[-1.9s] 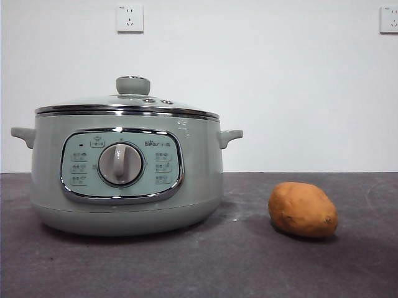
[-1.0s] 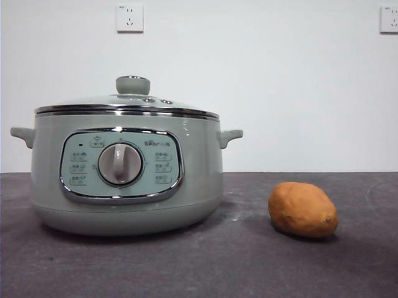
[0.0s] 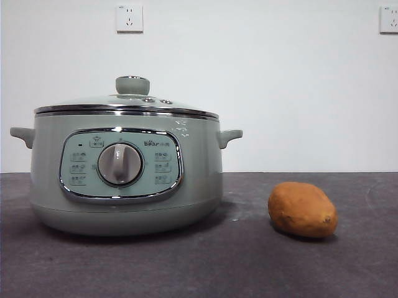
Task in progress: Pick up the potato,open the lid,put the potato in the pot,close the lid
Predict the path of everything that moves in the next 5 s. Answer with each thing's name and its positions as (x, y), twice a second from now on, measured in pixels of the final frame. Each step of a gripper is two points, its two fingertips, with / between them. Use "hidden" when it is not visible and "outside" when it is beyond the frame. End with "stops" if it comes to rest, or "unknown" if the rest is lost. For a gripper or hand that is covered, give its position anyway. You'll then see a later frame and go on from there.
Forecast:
orange-brown potato: (303, 210) (303, 210) (303, 210) (303, 210) (303, 210) (312, 175) (350, 105) (358, 101) (360, 100) (330, 86) (228, 50)
left gripper: outside outside outside outside outside outside (90, 40)/(124, 13) (109, 74)/(142, 62) (116, 86)/(149, 81) outside outside
right gripper: outside (370, 6)/(397, 48) (344, 7)/(390, 49) (281, 99)/(347, 115) (269, 217)/(333, 212) (279, 183)/(340, 172) (314, 113)/(382, 102) (322, 110)/(390, 98) (325, 109)/(392, 96) (297, 91)/(361, 85) (202, 49)/(254, 55)

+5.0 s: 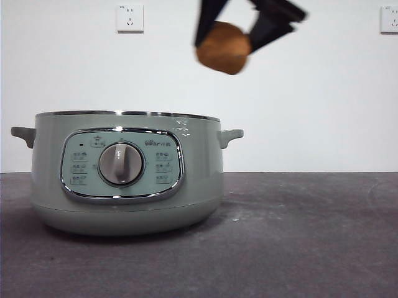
orange-brown potato: (223, 48) (149, 130) hidden hidden hidden hidden hidden hidden hidden hidden hidden
glass pot lid with knob: hidden hidden hidden hidden (73, 4) (108, 27) (120, 74) (127, 99) stops
left gripper: outside outside outside outside outside outside (114, 61)/(147, 57) (119, 85)/(151, 82) (117, 88)/(149, 84) outside outside
right gripper: (197, 47)/(248, 53) (130, 134)/(169, 134) (120, 156)/(171, 158) (137, 101)/(187, 108) outside outside outside outside outside outside outside

